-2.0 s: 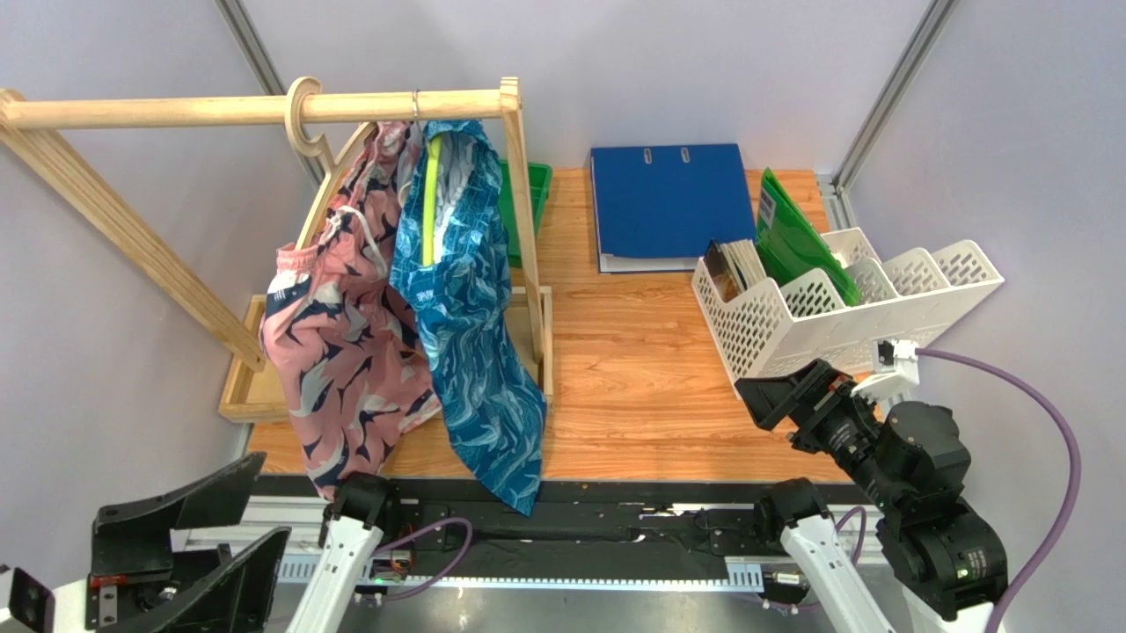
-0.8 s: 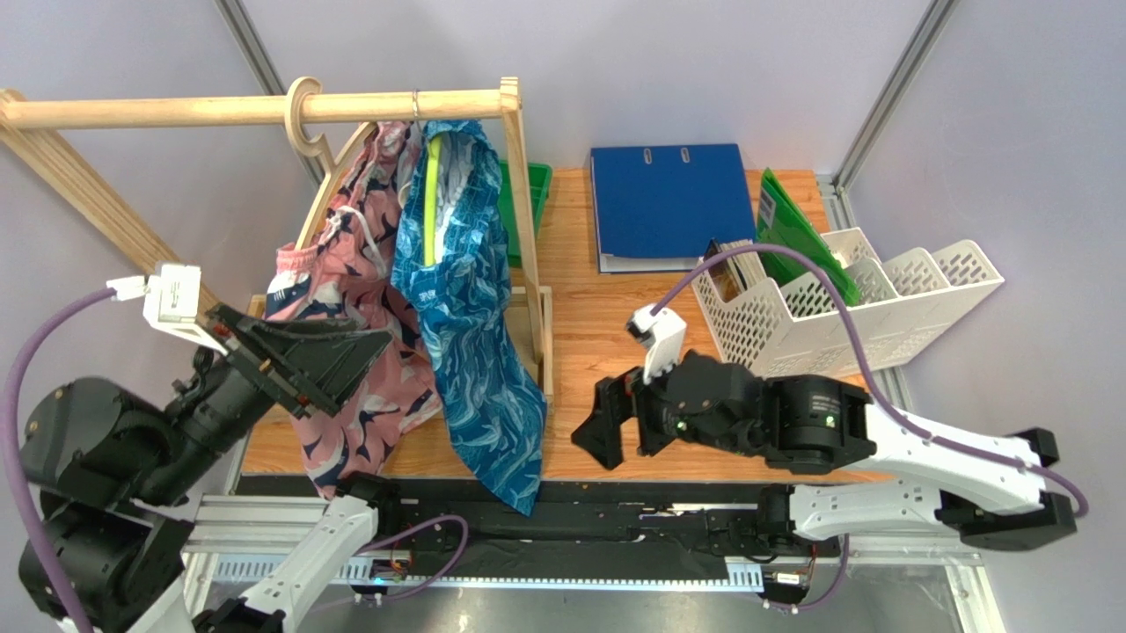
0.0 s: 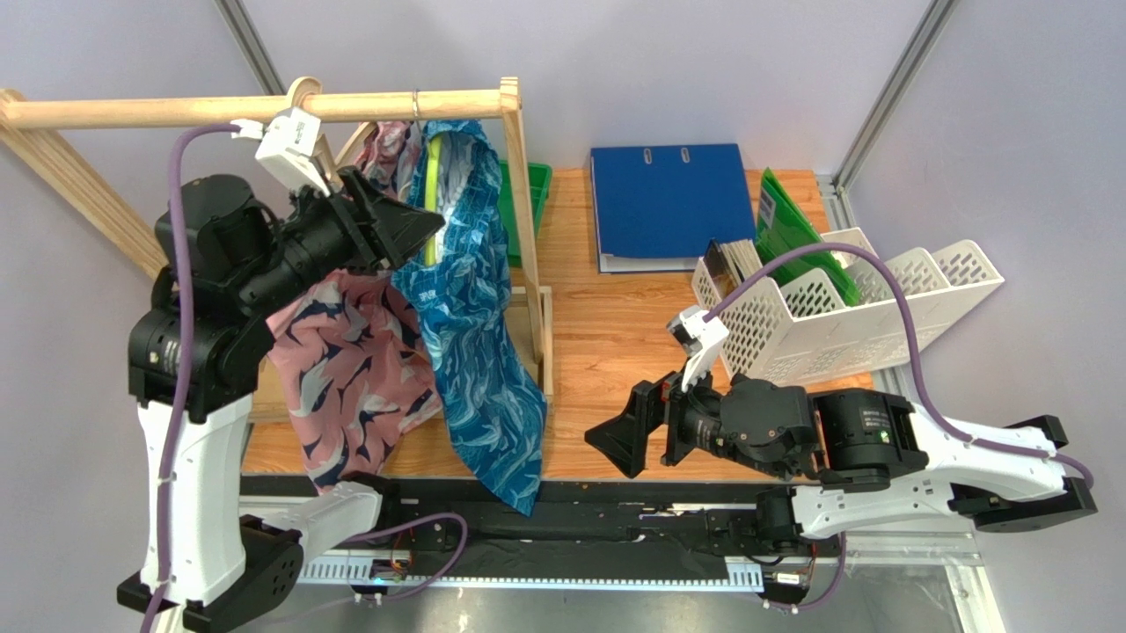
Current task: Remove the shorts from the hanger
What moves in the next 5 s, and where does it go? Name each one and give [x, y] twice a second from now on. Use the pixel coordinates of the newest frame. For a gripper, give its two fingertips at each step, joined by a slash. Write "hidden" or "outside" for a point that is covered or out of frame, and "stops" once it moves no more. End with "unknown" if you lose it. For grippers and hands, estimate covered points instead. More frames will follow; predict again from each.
blue patterned shorts: [468, 313] [468, 313] [463, 303] [427, 305] [416, 320] [436, 331] stops
lime green hanger: [433, 193] [438, 190] [442, 186] [413, 195] [394, 236] [391, 264] [382, 261] [378, 267] [377, 276] [382, 271] [387, 271]
pink patterned shorts: [352, 322] [352, 322] [352, 322] [352, 318] [359, 313] [362, 306] [359, 293] stops
robot's left gripper: [416, 218]/[441, 216] [447, 210]/[452, 209] [451, 207]/[451, 207] [419, 210]/[419, 209] [402, 258]/[402, 258] [399, 278]/[399, 278] [386, 263]/[386, 263] [388, 269]/[388, 269] [385, 280]/[385, 280] [393, 278]/[393, 278] [400, 278]/[400, 278]
robot's right gripper: [587, 435]/[631, 405] [590, 433]/[635, 405] [598, 430]/[642, 403] [600, 430]/[644, 404] [596, 428]/[642, 403] [567, 425]/[619, 395] [463, 400]/[512, 361] [387, 355]/[430, 343] [381, 361]/[414, 362] [389, 355]/[412, 356] [392, 359]/[410, 359]

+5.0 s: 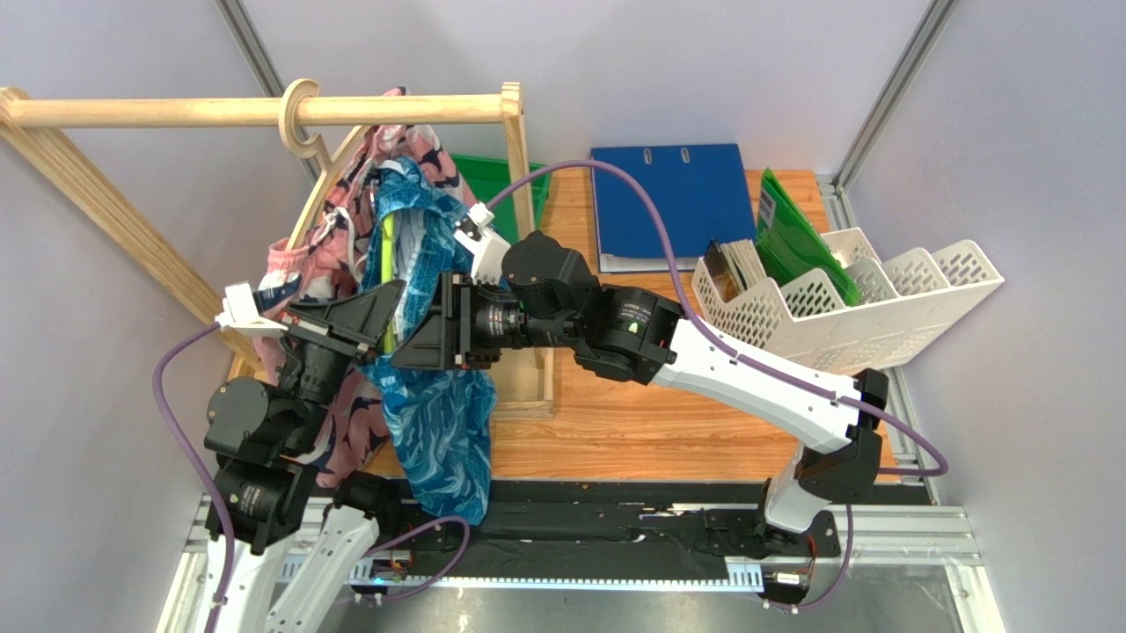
blue patterned shorts: [435, 331] [435, 334] [440, 344] [440, 349] [444, 351] [450, 343] [463, 324] [462, 326] [460, 334] [464, 350] [473, 363]
lime green hanger: [387, 271] [385, 274] [392, 281] [404, 289] [411, 288] [419, 272] [438, 251] [434, 258] [429, 272] [423, 303] [400, 370]
pink patterned shorts: [359, 290] [359, 290] [364, 283] [374, 271] [377, 264] [383, 250] [399, 192] [399, 182] [398, 186] [399, 193] [393, 218]
wooden hanger: [327, 171] [327, 171] [331, 171] [335, 167] [336, 165] [338, 158] [345, 133] [345, 131] [345, 134] [345, 138] [341, 150]
robot's left gripper: [400, 278]/[400, 278] [396, 281]/[396, 281] [402, 286]/[402, 286] [413, 292]/[413, 292] [419, 293]/[419, 293] [425, 271]/[425, 271] [451, 217]/[451, 217] [439, 212]/[439, 212] [432, 217]/[432, 217] [442, 246]/[442, 246] [433, 335]/[433, 335]
robot's right gripper: [392, 359]/[409, 358] [401, 360]/[430, 346] [433, 383]/[444, 342] [443, 390]/[438, 354] [421, 381]/[417, 354] [446, 367]/[446, 367] [473, 381]/[473, 381] [479, 400]/[479, 400] [482, 413]/[482, 413] [499, 374]/[499, 374] [511, 312]/[511, 312]

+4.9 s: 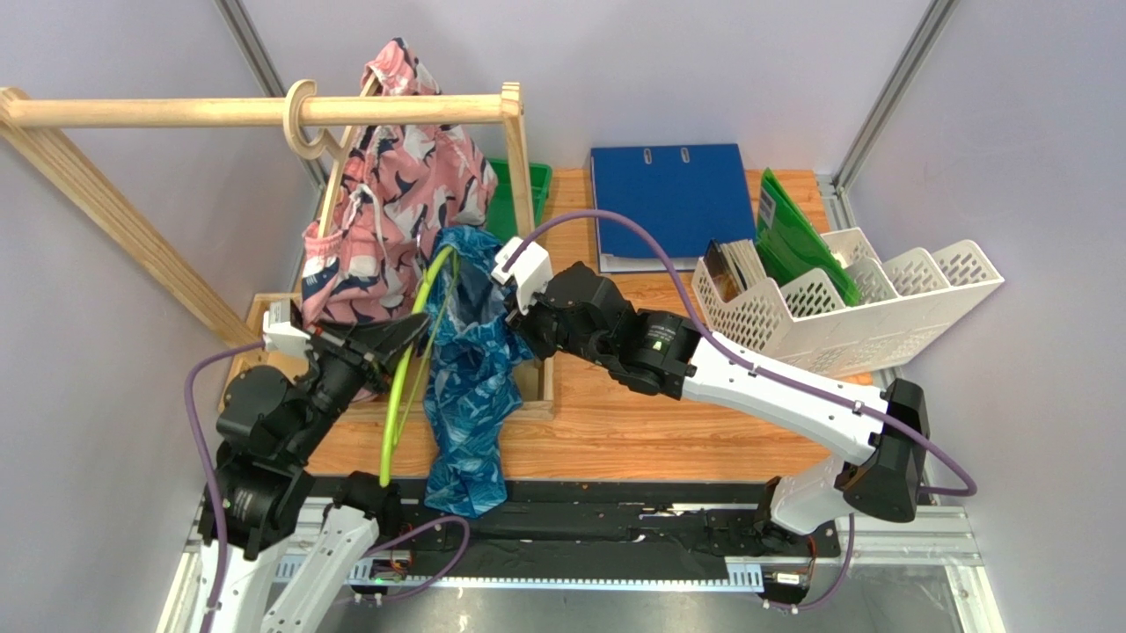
blue patterned shorts: [472, 362] [475, 366] [505, 362] [564, 327] [620, 313] [602, 375] [596, 384] stops
lime green hanger: [410, 357] [373, 404] [358, 430] [364, 431] [366, 431] [396, 420] [402, 419] [406, 420] [417, 420] [423, 410] [423, 412]
pink patterned shorts: [394, 215] [391, 228] [384, 237] stops
robot's left gripper: [427, 312]/[427, 312] [410, 385]/[410, 385] [383, 399]/[383, 399] [389, 400]/[389, 400] [390, 401]/[390, 401] [425, 388]/[425, 388] [430, 386]/[430, 386] [433, 396]/[433, 396] [444, 400]/[444, 400] [454, 380]/[454, 380] [451, 388]/[451, 388]
robot's right gripper: [511, 318]/[511, 318] [506, 319]/[506, 319] [604, 273]/[604, 273] [692, 203]/[692, 203] [702, 160]/[702, 160] [627, 297]/[627, 297] [607, 353]/[638, 344] [652, 370]/[703, 359] [630, 453]/[673, 438] [640, 357]/[640, 357] [608, 356]/[645, 344]

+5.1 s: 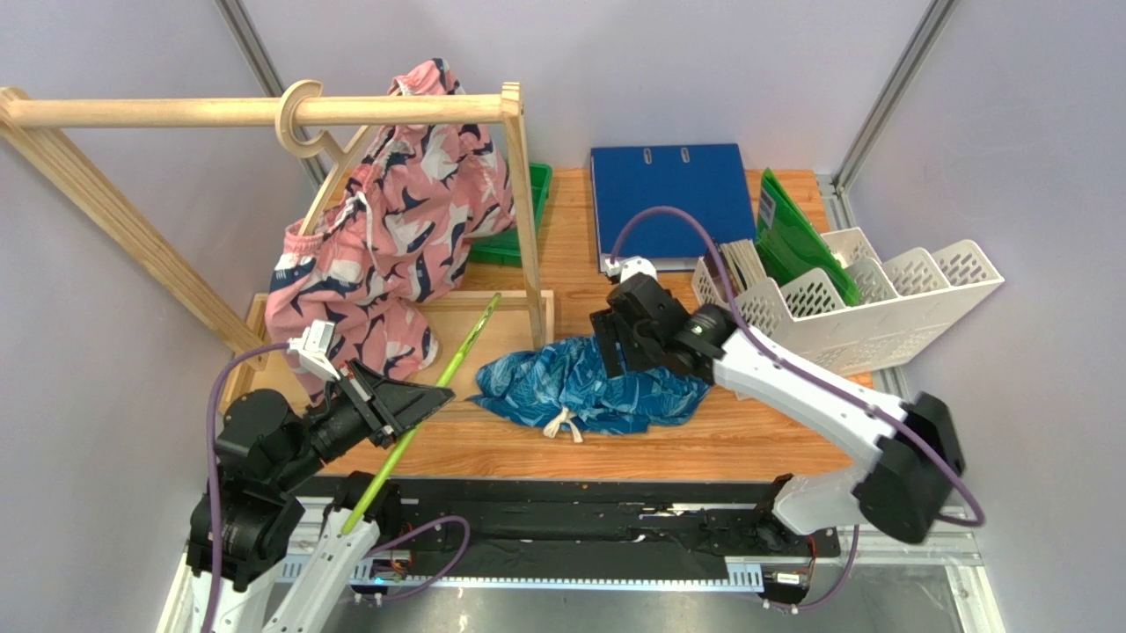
blue patterned shorts: [595, 383] [595, 376] [595, 374] [595, 371] [599, 369] [607, 355] [625, 279] [566, 180] [492, 181] [476, 204] [480, 208]
lime green hanger: [422, 413] [422, 413] [419, 426] [419, 426] [419, 426] [419, 427] [419, 429] [414, 428] [408, 430] stops
robot's left gripper: [452, 389]/[452, 389] [451, 392]/[451, 392] [447, 403]/[447, 403] [447, 403]/[447, 403] [447, 403]/[447, 403] [448, 403]/[448, 403] [448, 404]/[448, 404] [444, 405]/[444, 405] [436, 407]/[436, 407] stops
robot's right gripper: [610, 360]/[652, 345] [600, 429]/[640, 398] [573, 425]/[602, 384] [581, 412]/[596, 393] [600, 398]/[600, 398] [635, 349]/[635, 348] [646, 227]/[646, 227] [586, 117]/[586, 117] [497, 110]/[497, 110] [484, 178]/[484, 178] [499, 199]/[512, 205]

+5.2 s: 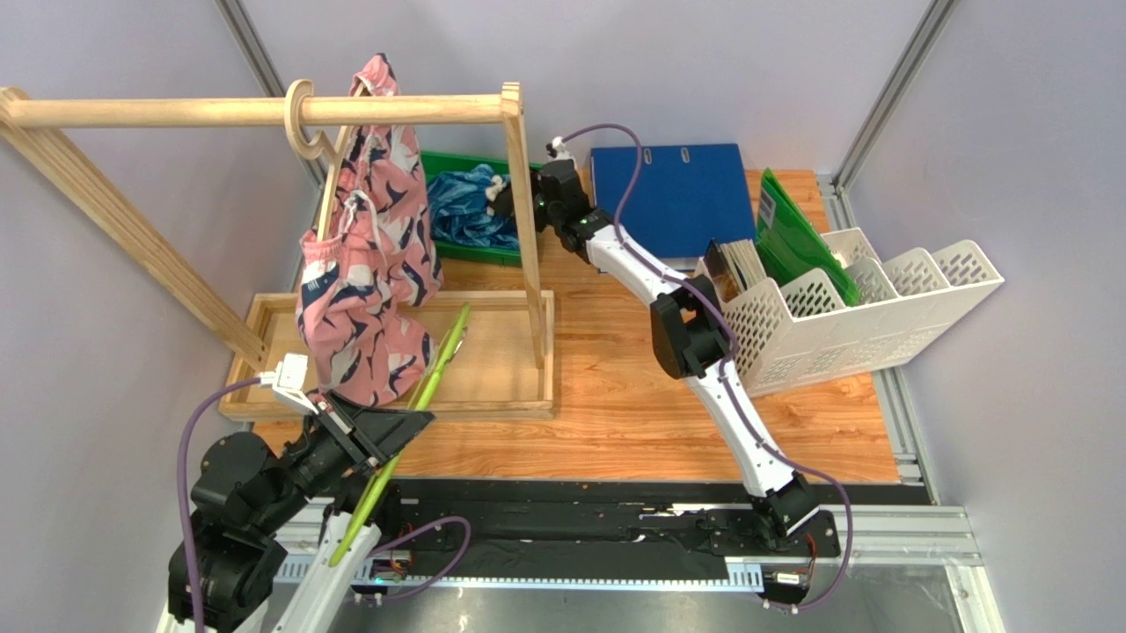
lime green hanger: [405, 433] [402, 419] [405, 364] [400, 279] [432, 238] [466, 234] [468, 236] [477, 235] [493, 217] [496, 237] [507, 229]
robot's left gripper: [432, 411]/[432, 411] [422, 411]/[422, 411] [429, 353]/[429, 353] [412, 248]/[412, 248] [452, 190]/[452, 190] [478, 199]/[478, 199] [485, 198]/[485, 198] [489, 209]/[487, 203] [422, 238]/[440, 229] [290, 209]/[357, 212] [312, 196]/[357, 193]
robot's right gripper: [493, 201]/[513, 210] [513, 205]/[547, 216] [585, 322]/[627, 325] [598, 325]/[648, 330] [627, 308]/[677, 316] [632, 308]/[683, 315] [634, 307]/[684, 315] [632, 309]/[682, 316] [628, 317]/[678, 322] [622, 326]/[671, 329] [627, 330]/[675, 330]

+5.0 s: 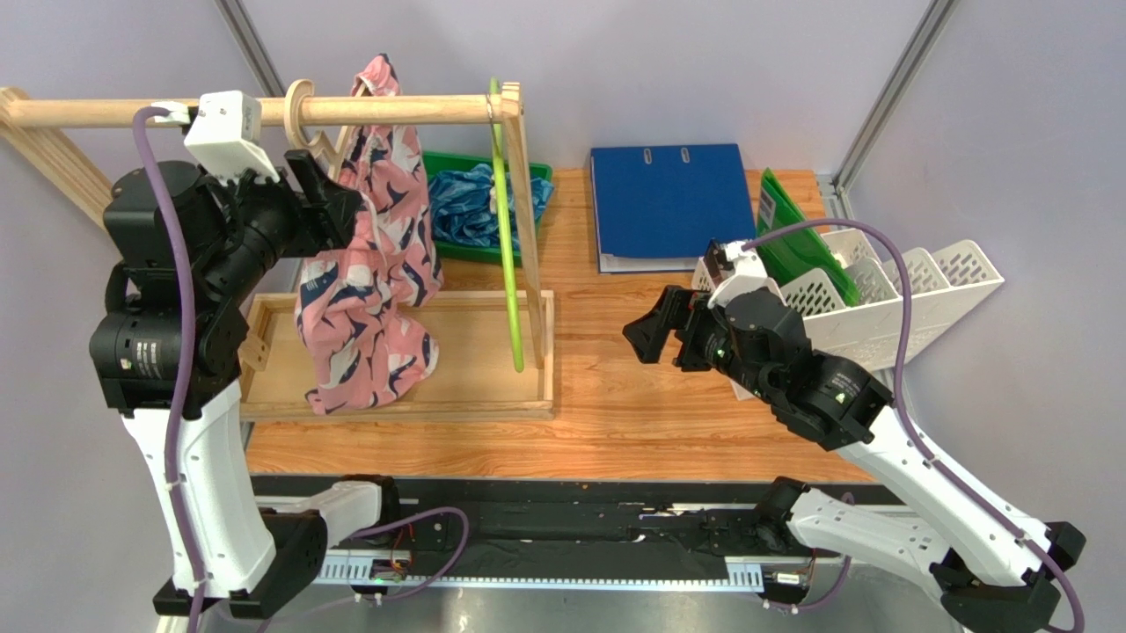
lime green hanger: [507, 229] [514, 232] [518, 228] [523, 232] [509, 232] [494, 233] [481, 219] [479, 215] [480, 217] [485, 222] [487, 223]
pink patterned shorts: [369, 260] [371, 260] [375, 261] [385, 263] [386, 260] [394, 258] [392, 256] [375, 278] [374, 322] [392, 358] [403, 364]
wooden hanger: [336, 155] [339, 155] [348, 157] [375, 158] [377, 158] [378, 154] [367, 151] [320, 166] [302, 218] [351, 274] [382, 292]
robot's left gripper: [312, 196]/[357, 193] [324, 198]/[355, 190] [356, 192]/[368, 187] [366, 185]/[368, 184] [370, 192]/[376, 189] [382, 197]/[383, 195] [375, 195]/[376, 193] [333, 202]/[337, 200] [286, 258]/[289, 253] [384, 301]/[385, 297] [400, 307]/[399, 302]
robot's right gripper: [627, 330]/[676, 330] [630, 331]/[679, 331] [631, 332]/[680, 331] [631, 332]/[679, 331] [630, 332]/[678, 331] [628, 333]/[677, 332] [627, 335]/[676, 334] [621, 338]/[671, 337] [620, 339]/[669, 338] [608, 351]/[656, 349] [493, 447]/[530, 410]

